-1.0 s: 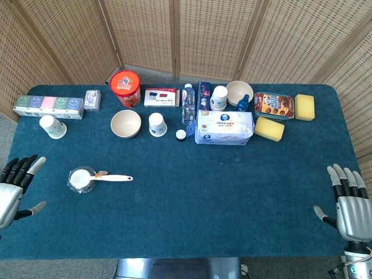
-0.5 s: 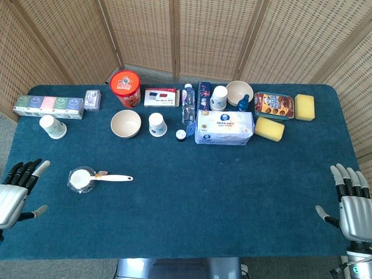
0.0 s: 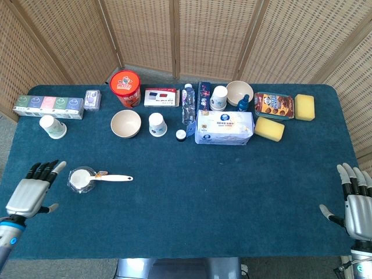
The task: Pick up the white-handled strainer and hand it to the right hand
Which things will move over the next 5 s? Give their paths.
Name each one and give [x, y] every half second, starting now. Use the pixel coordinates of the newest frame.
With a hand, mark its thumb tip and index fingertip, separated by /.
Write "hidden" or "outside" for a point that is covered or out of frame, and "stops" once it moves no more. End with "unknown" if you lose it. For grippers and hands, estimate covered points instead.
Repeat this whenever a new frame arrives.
white-handled strainer: [98, 179] [98, 179] [98, 179] [97, 181] [102, 178] [132, 177] [169, 178] [206, 188] [222, 187] [222, 183] [223, 179]
left robot hand: [58, 205]/[66, 162] [78, 198]/[89, 159] [82, 196]/[94, 158] [80, 196]/[88, 171] [83, 193]/[90, 164] [112, 190]/[122, 161] [146, 189]/[159, 160] [182, 198]/[196, 169] [199, 195]/[214, 165] [197, 190]/[212, 160] [200, 188]/[214, 157]
right robot hand: [321, 205]/[338, 165] [322, 205]/[340, 164] [323, 204]/[342, 164] [323, 205]/[342, 164] [319, 207]/[335, 166] [286, 212]/[291, 170] [253, 210]/[248, 168] [242, 201]/[236, 157] [249, 199]/[238, 152] [248, 194]/[241, 150] [243, 197]/[237, 154]

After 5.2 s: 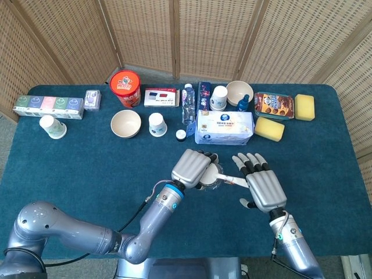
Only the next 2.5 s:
left robot hand: [203, 188]/[217, 156] [207, 191]/[220, 158] [206, 191]/[218, 157] [202, 188]/[216, 155] [206, 186]/[221, 152] [194, 181]/[211, 141]
right robot hand: [241, 200]/[233, 157] [238, 192]/[233, 156] [241, 186]/[238, 167] [241, 188]/[237, 171] [240, 187]/[237, 170] [242, 184]/[241, 167]

